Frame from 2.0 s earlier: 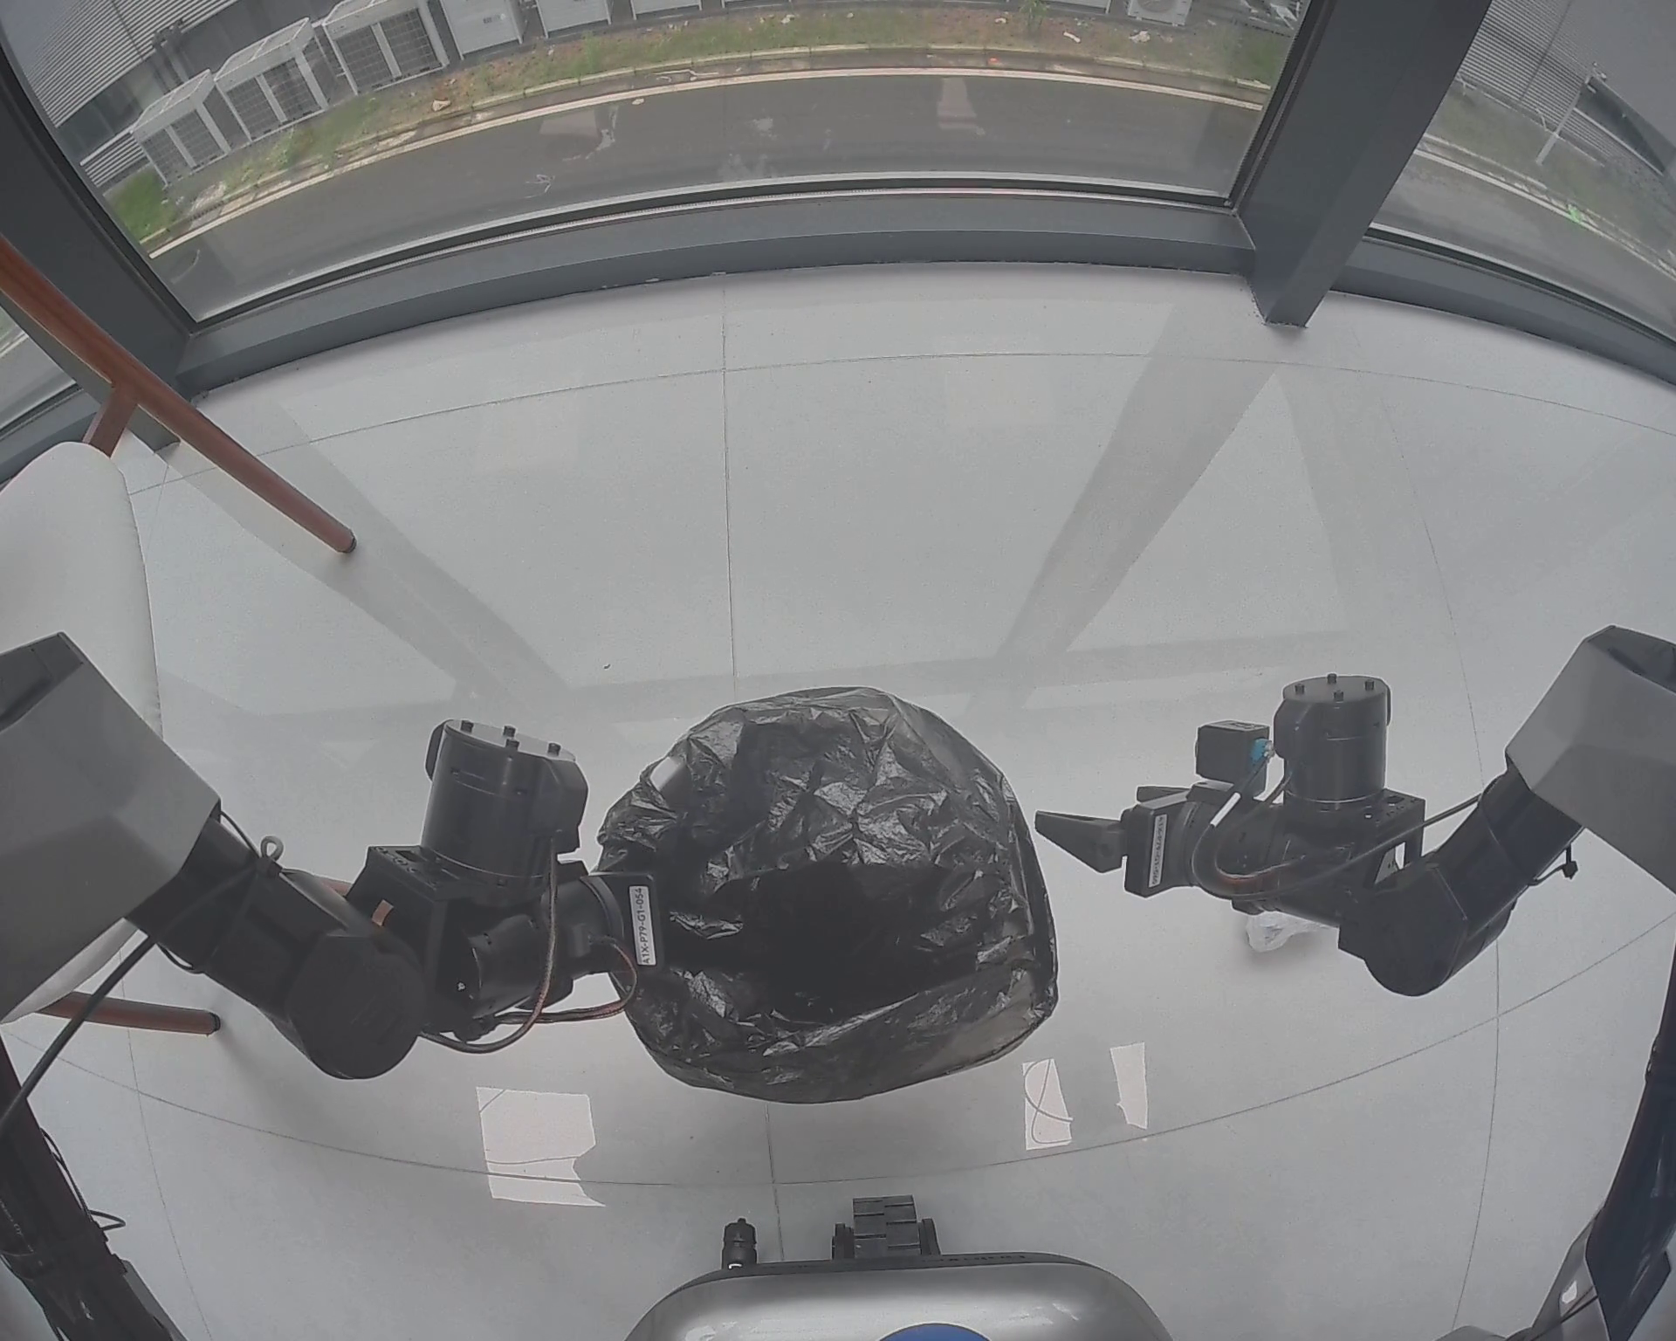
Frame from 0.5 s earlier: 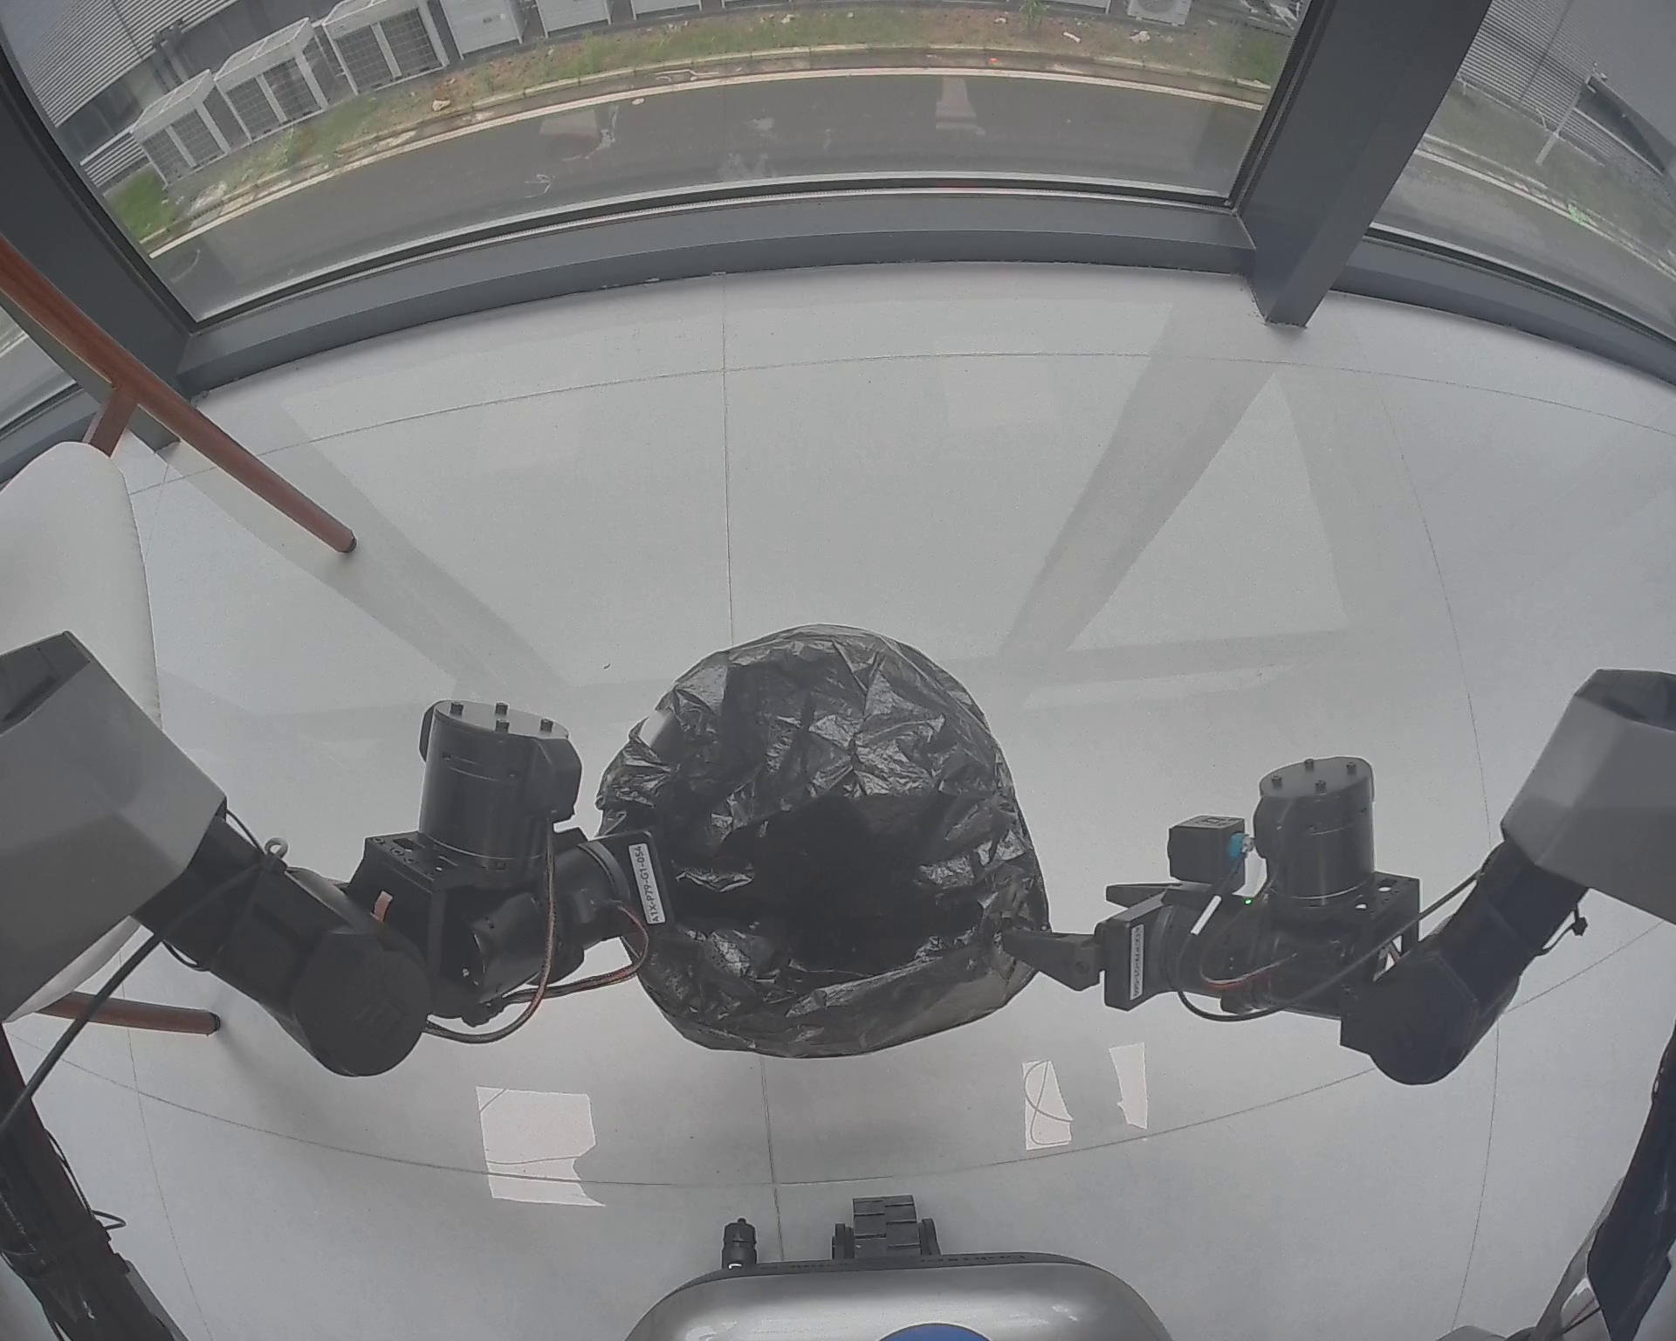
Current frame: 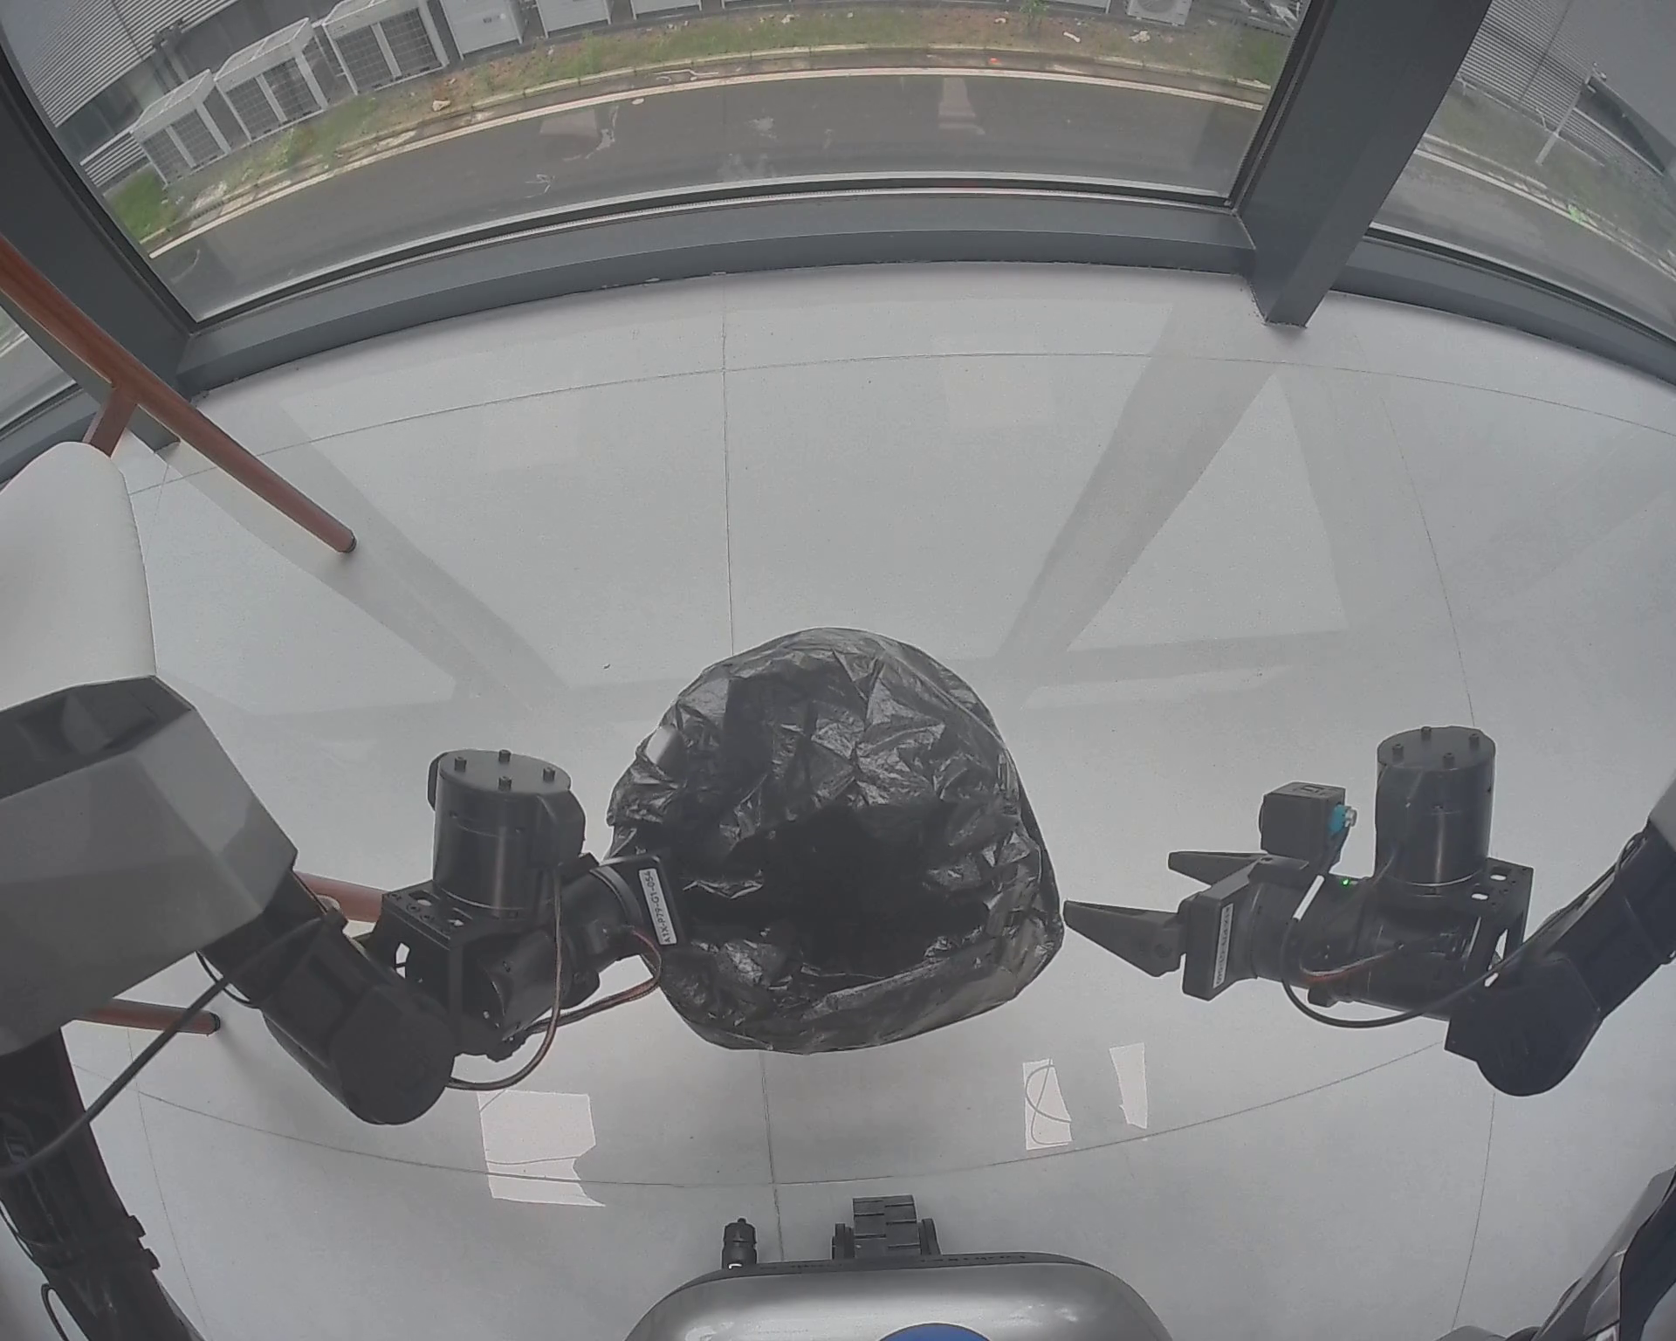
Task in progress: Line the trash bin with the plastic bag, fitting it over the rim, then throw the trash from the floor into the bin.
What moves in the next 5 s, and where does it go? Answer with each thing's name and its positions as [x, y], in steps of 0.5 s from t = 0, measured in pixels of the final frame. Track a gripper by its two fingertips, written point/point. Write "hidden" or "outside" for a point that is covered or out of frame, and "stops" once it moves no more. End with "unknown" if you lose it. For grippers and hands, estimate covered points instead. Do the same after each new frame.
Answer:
black plastic bag: [835, 843] [843, 877] [841, 862] stops
robot's left gripper: [648, 873]/[664, 870] [661, 901]/[679, 898] [602, 920]/[728, 902] [548, 847]/[684, 819] [490, 832]/[631, 801] [498, 821]/[640, 788] [518, 816]/[659, 784] [522, 817]/[662, 785] [522, 810]/[662, 777] [524, 786]/[665, 749] [520, 790]/[660, 752]
robot's right gripper: [1072, 909]/[1172, 866] [1090, 884]/[1190, 843] [1137, 877]/[1235, 844] [1245, 904]/[1340, 882] [1293, 933]/[1380, 914] [1271, 942]/[1354, 923] [1293, 900]/[1373, 893] [1315, 882]/[1390, 890] [1283, 874]/[1361, 878] [1280, 882]/[1345, 882] [1304, 893]/[1316, 892]

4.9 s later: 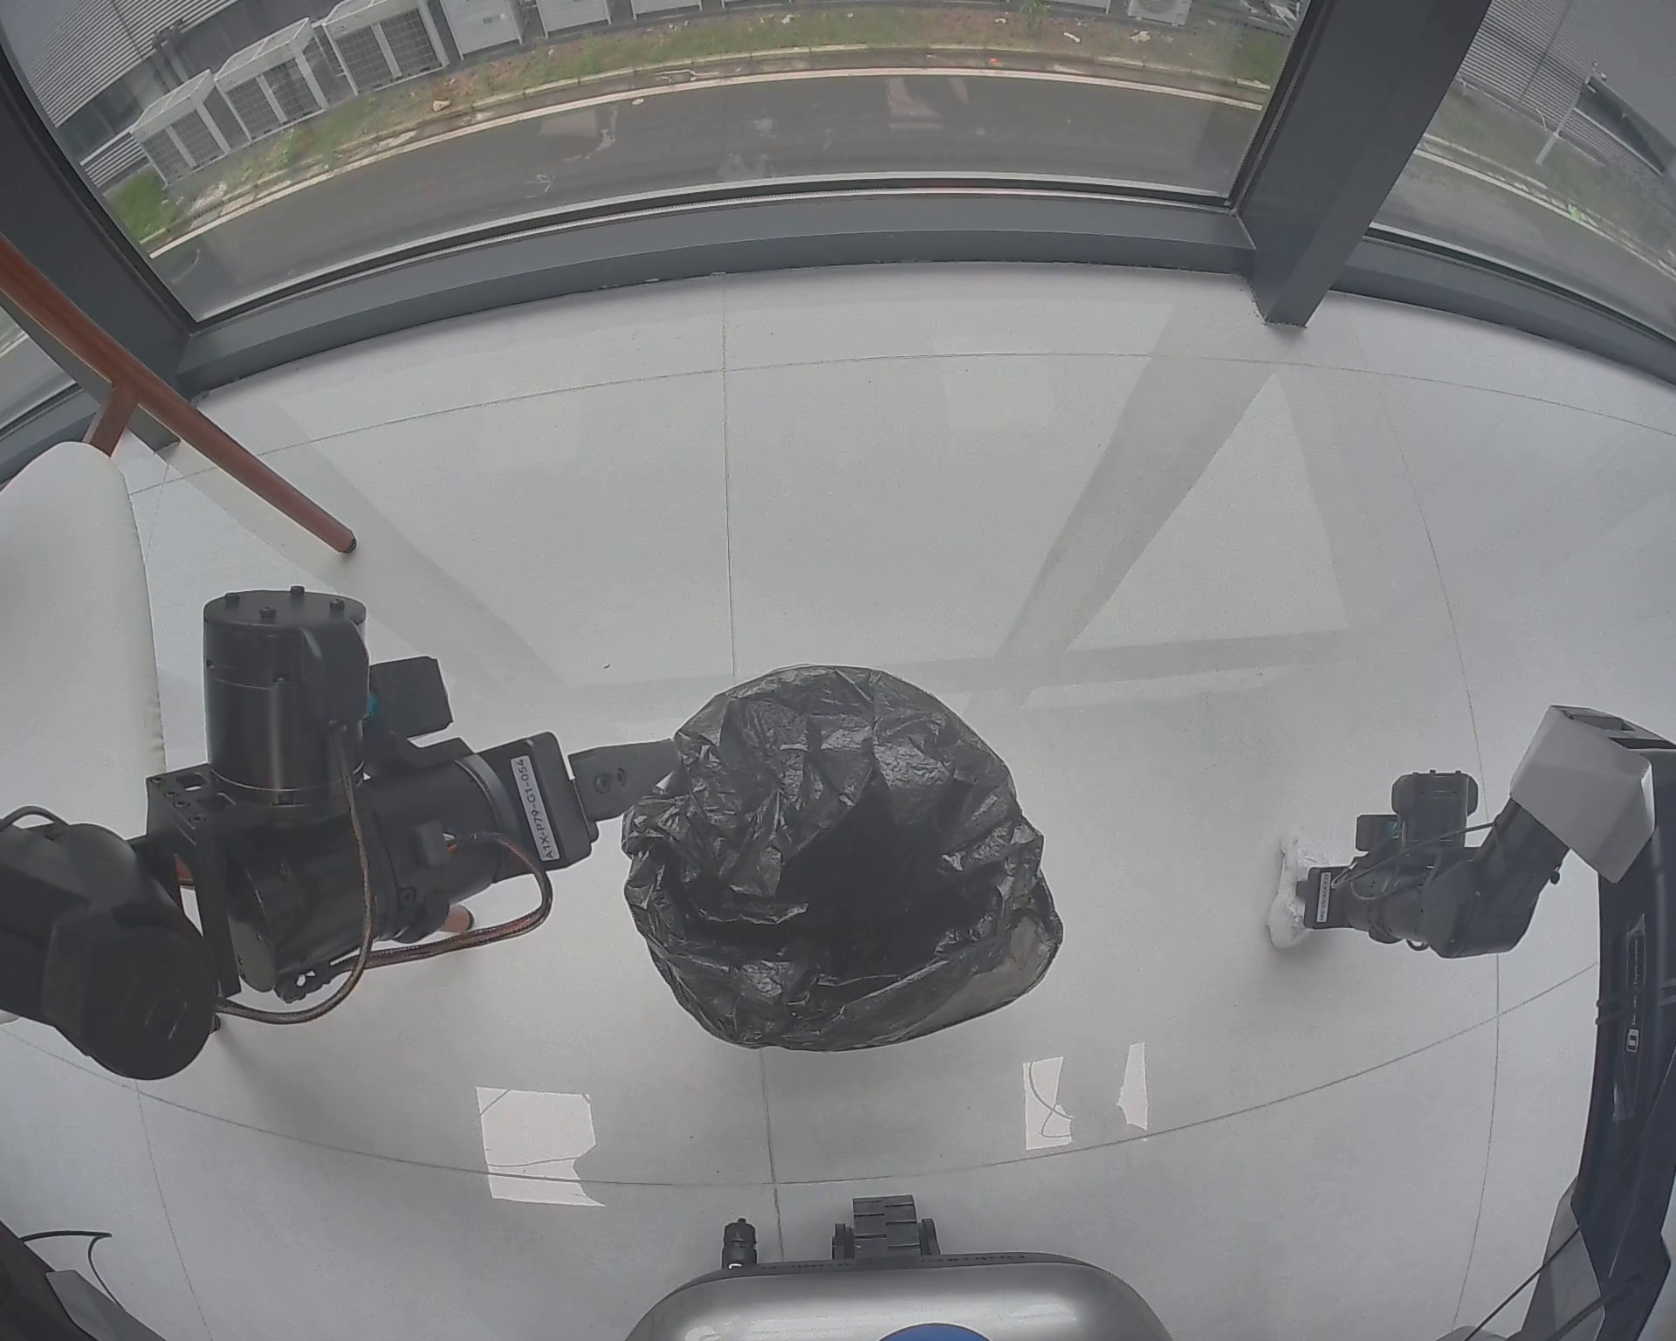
crumpled white trash: [1294, 893] [1330, 830] [1274, 748] [1128, 702] [958, 749] [812, 841] [785, 860] stops
robot's left gripper: [521, 788]/[661, 750] [520, 799]/[661, 763] [504, 847]/[646, 820] [360, 864]/[497, 855] [325, 861]/[457, 850] [322, 859]/[453, 846] [323, 861]/[453, 849] [282, 896]/[408, 895] [173, 1000]/[287, 1033] [87, 1112]/[188, 1156] [90, 1131]/[197, 1175]
robot's right gripper: [1303, 891]/[1315, 891] [1333, 839]/[1345, 839] [1308, 745]/[1322, 745] [1155, 723]/[1171, 721] [901, 791]/[919, 785] [790, 846]/[826, 836] [823, 843]/[939, 816] [1147, 824]/[1239, 781] [1478, 999]/[1543, 927] [1548, 1141]/[1635, 1061] [1576, 1125]/[1667, 1061]

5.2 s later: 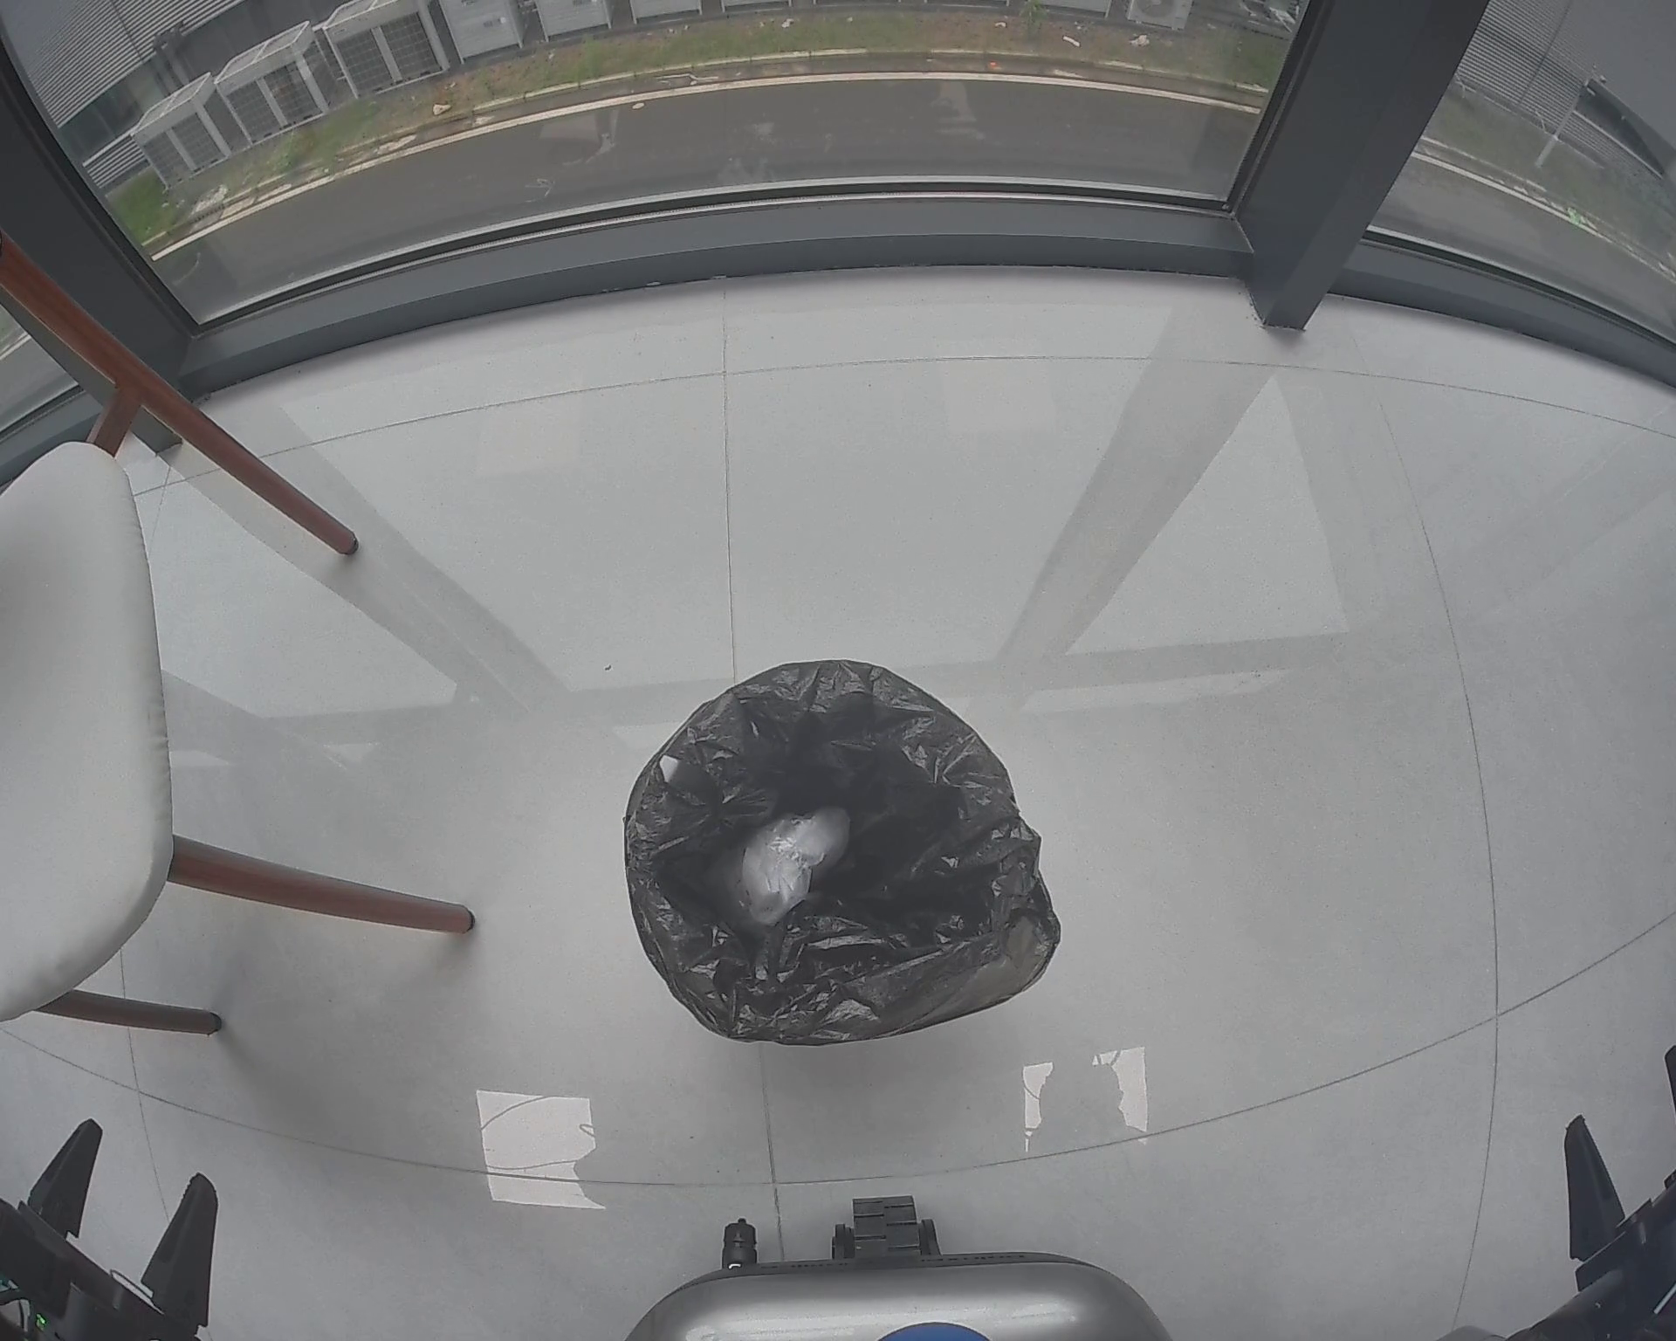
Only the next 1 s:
robot's left gripper: [94, 1129]/[199, 1176] [48, 1124]/[154, 1147] [86, 1121]/[199, 1176]

